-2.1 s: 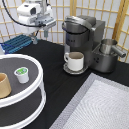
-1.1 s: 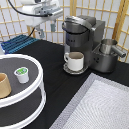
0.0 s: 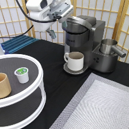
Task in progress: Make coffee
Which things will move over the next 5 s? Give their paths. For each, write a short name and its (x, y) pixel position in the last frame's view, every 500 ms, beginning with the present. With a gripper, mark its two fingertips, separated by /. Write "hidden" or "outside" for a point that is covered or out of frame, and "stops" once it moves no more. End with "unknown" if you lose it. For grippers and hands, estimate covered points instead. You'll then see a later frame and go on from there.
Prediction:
grey coffee machine lid with silver handle: (78, 24) (78, 23) (79, 19) (80, 16) (80, 15) stops
robot gripper: (54, 38)/(65, 27) (58, 34)/(68, 23) (63, 23)/(73, 13) (67, 17)/(76, 7) (68, 11)/(79, 3) (61, 5)/(75, 0) (47, 6)/(65, 1) (36, 12)/(56, 7) (32, 16)/(54, 15) (30, 24)/(50, 27) (20, 36)/(39, 42)

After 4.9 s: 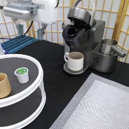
white coffee pod with green top: (22, 75) (22, 75) (22, 75) (22, 75) (22, 75) (22, 75) (24, 71) (26, 63) (31, 55) (42, 45) (53, 34)
robot gripper: (21, 34)/(40, 40) (17, 44)/(35, 50) (13, 53)/(31, 60) (11, 61)/(28, 68) (13, 66)/(28, 73) (15, 72)/(28, 79) (17, 70)/(29, 76) (20, 62)/(32, 68) (25, 54)/(36, 59) (37, 44)/(47, 47) (48, 34)/(57, 36)

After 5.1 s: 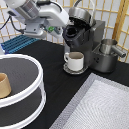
white coffee pod with green top: (55, 32) (62, 26) (67, 23) (69, 25) (69, 28) (69, 31) (70, 31) stops
robot gripper: (51, 32)/(59, 34) (58, 26)/(66, 27) (63, 22)/(71, 25) (64, 24)/(73, 27) (65, 27)/(73, 30) (65, 30)/(73, 33) (66, 30)/(74, 34) (66, 30)/(74, 34) (64, 28)/(76, 36) (63, 29)/(76, 38) (62, 20)/(74, 29)

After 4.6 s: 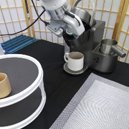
white coffee pod with green top: (71, 31) (71, 31) (71, 31) (71, 31) (71, 31) (71, 31) (74, 31) (76, 32) hidden hidden hidden
grey coffee machine lid with silver handle: (80, 15) (80, 15) (80, 15) (80, 15) (80, 15) (80, 15) (80, 18) (79, 20) (78, 22) stops
robot gripper: (63, 29)/(76, 38) (62, 18)/(74, 26) (60, 7)/(71, 14) outside (68, 0)/(83, 0) (68, 9)/(82, 9) (66, 14)/(82, 16) (64, 18)/(81, 21) (61, 14)/(78, 19) (59, 5)/(76, 10) outside

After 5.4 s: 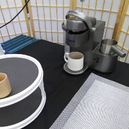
grey coffee machine lid with silver handle: (78, 22) (78, 22) (78, 23) (78, 25) stops
robot gripper: (65, 0)/(82, 2) (67, 6)/(83, 9) (69, 14)/(83, 18) (67, 23)/(81, 28) (66, 18)/(80, 22) (62, 7)/(79, 10) (59, 6)/(80, 5) (60, 8)/(78, 6) (62, 9)/(75, 6) (67, 11)/(74, 8) (71, 18)/(76, 13)

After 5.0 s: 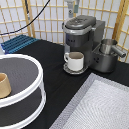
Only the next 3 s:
robot gripper: (71, 18)/(76, 13) (71, 24)/(76, 18) (70, 26)/(75, 21) (70, 27)/(75, 22) (69, 25)/(74, 20) (64, 19)/(70, 14) (60, 14)/(67, 9)

